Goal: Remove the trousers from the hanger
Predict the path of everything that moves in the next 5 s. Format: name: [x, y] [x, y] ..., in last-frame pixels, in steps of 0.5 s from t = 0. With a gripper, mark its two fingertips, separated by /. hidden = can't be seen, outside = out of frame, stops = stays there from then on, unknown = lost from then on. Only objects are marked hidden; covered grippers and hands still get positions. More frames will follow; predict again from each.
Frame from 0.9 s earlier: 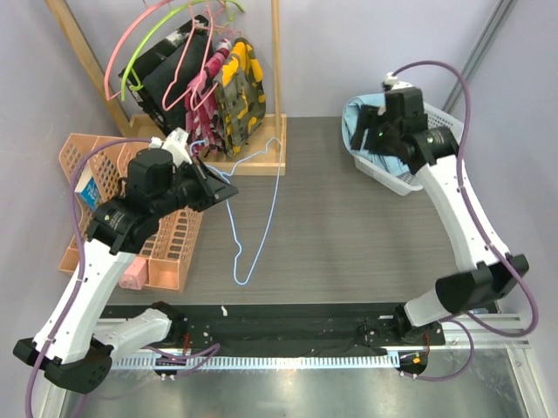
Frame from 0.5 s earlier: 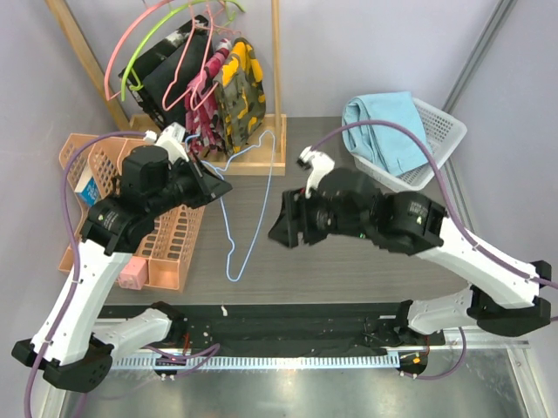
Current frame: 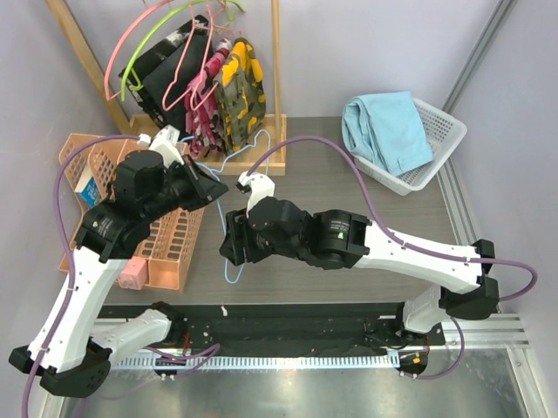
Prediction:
light blue wire hanger: [238, 198] [238, 200] [236, 195] [255, 172] [252, 117] [245, 75] [249, 63] [249, 60] [249, 58] [257, 60] [260, 62]
robot's left gripper: [226, 187]/[226, 187] [226, 189]/[226, 189] [226, 190]/[231, 188] [212, 194]/[225, 189] [209, 214]/[219, 209] [213, 214]/[222, 209] [218, 213]/[227, 208] [221, 213]/[230, 207] [227, 209]/[236, 203] [226, 213]/[235, 208] [220, 229]/[228, 223]
robot's right gripper: [223, 249]/[240, 241] [218, 231]/[227, 228] [228, 228]/[228, 228] [250, 201]/[250, 201] [245, 134]/[245, 134] [238, 81]/[238, 81] [243, 68]/[243, 68] [239, 63]/[239, 63] [240, 62]/[240, 63] [244, 72]/[255, 85] [285, 104]/[308, 119]

